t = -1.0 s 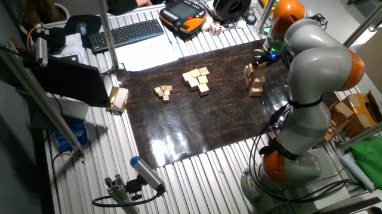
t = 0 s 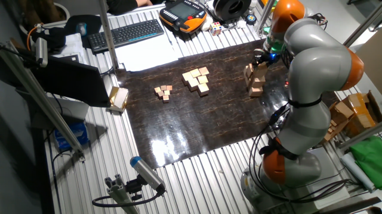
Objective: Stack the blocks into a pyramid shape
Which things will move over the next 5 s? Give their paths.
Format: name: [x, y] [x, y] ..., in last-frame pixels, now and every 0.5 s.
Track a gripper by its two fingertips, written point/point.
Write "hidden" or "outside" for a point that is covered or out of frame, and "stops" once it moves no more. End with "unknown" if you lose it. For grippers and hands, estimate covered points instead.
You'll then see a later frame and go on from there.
gripper: [253, 68]/[264, 67] [253, 67]/[265, 66] [253, 64]/[265, 63] [250, 65]/[259, 65] [252, 67]/[253, 67] [252, 68]/[252, 68] [252, 68]/[252, 68] [252, 68]/[252, 68] [252, 68]/[252, 68] [249, 67]/[249, 67] [242, 65]/[242, 65]

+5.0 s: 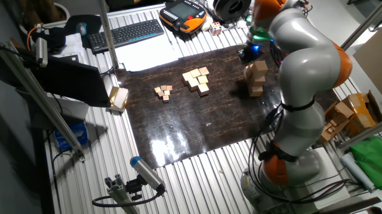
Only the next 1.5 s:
gripper: [243, 65]/[243, 65] [235, 72]/[235, 72] [227, 76]/[227, 76] [225, 76]/[225, 76]

